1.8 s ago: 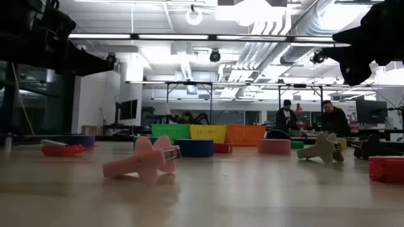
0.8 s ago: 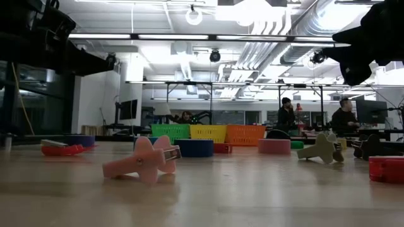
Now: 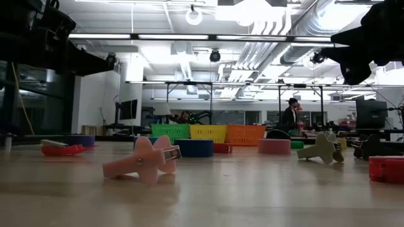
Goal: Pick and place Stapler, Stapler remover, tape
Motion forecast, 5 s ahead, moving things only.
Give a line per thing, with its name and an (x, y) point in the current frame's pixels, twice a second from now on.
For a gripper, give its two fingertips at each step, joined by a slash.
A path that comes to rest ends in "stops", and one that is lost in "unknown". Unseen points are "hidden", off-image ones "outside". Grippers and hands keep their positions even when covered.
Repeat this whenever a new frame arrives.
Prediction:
robot's right gripper: (330, 41)/(322, 53) (329, 29)/(321, 44) (311, 47)/(315, 58) (307, 48)/(315, 56) (310, 68)/(318, 71) (320, 96)/(330, 96) (322, 118)/(336, 115) (323, 135)/(337, 133) (329, 144)/(342, 140) (330, 143)/(339, 140) (330, 136)/(335, 133)

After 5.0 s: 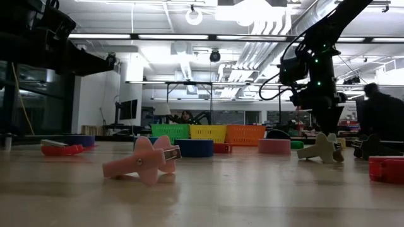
yellow tape roll: (333, 144) (334, 144) (333, 143) (319, 132) (271, 114) (248, 119) hidden hidden hidden hidden hidden
robot's right gripper: (330, 136)/(335, 133) (330, 147)/(335, 144) (331, 149)/(334, 147) (318, 136)/(318, 136) (264, 112)/(264, 113) (246, 123)/(246, 123) (240, 131)/(241, 131) (239, 133)/(242, 134) (240, 131)/(246, 132) (255, 102)/(260, 104) (276, 107)/(276, 109)

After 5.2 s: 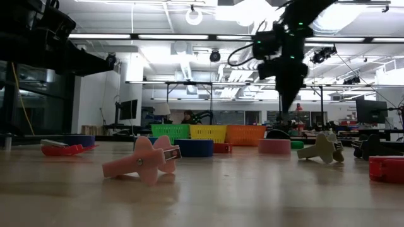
small green stapler: (295, 145) (295, 145) (295, 145) (295, 145) (295, 145) (284, 136) (242, 109) (216, 117) (213, 128) hidden hidden
robot's right gripper: (288, 114)/(287, 115) (300, 136)/(295, 135) (303, 143)/(295, 141) (302, 151)/(297, 149) (300, 150)/(298, 149) (294, 146)/(293, 146) (241, 106)/(241, 107) (216, 120)/(216, 120) (215, 127)/(216, 127) (214, 125)/(216, 127) (227, 99)/(229, 102)

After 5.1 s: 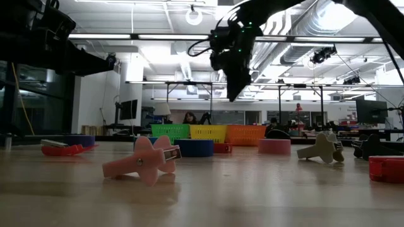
pink tape roll: (275, 146) (275, 146) (275, 146) (275, 146) (277, 146) (281, 143) (262, 113) (245, 107) (239, 125) (241, 129) hidden
robot's right gripper: (230, 98)/(232, 101) (258, 106)/(262, 109) (276, 123)/(283, 125) (281, 137)/(288, 139) (280, 150)/(286, 151) (284, 151)/(286, 151) (263, 114)/(264, 115) (250, 109)/(252, 109) (242, 128)/(244, 128) (244, 130)/(246, 131) (240, 130)/(247, 131)

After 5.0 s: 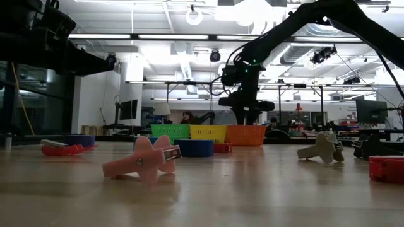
black staple remover: (375, 148) (375, 148) (375, 148) (375, 148) (375, 148) (375, 148) (375, 148) (375, 148) (375, 148) (374, 148) (361, 136)
robot's left gripper: (114, 68)/(110, 66) (114, 68)/(110, 66) (114, 68)/(110, 66) (114, 68)/(110, 66) (114, 68)/(110, 66) (114, 68)/(110, 66) (114, 68)/(110, 66) (114, 68)/(110, 66) (114, 68)/(110, 66) (114, 68)/(110, 66) (112, 77)/(107, 75)
robot's right gripper: (240, 130)/(247, 131) (234, 122)/(242, 124) (250, 97)/(256, 99) (297, 96)/(299, 100) (345, 105)/(344, 111) (397, 106)/(379, 120) outside/(383, 140) (399, 148)/(375, 150) (396, 163)/(376, 163) (392, 164)/(380, 164) (384, 151)/(378, 153)

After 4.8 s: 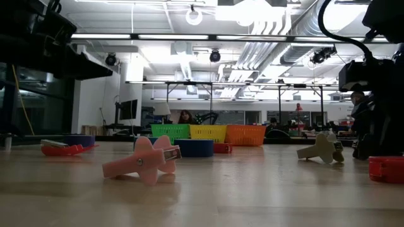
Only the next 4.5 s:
black staple remover: (372, 148) (345, 117) (301, 79) (262, 50) (230, 40) (207, 32) (198, 28) (192, 29) stops
robot's left gripper: (113, 74)/(108, 72) (113, 75)/(109, 73) (116, 51)/(114, 45) (140, 35)/(138, 33) (185, 21)/(183, 22) (192, 17)/(190, 18) (191, 19)/(189, 22) (191, 20)/(189, 23) (189, 24)/(188, 26) (189, 23)/(188, 24)
robot's right gripper: (388, 159)/(382, 160) (361, 131)/(356, 132) (299, 84)/(297, 86) (260, 53)/(260, 56) (219, 45)/(219, 48) (207, 37)/(208, 38) (198, 34)/(198, 35) (189, 33)/(190, 34) stops

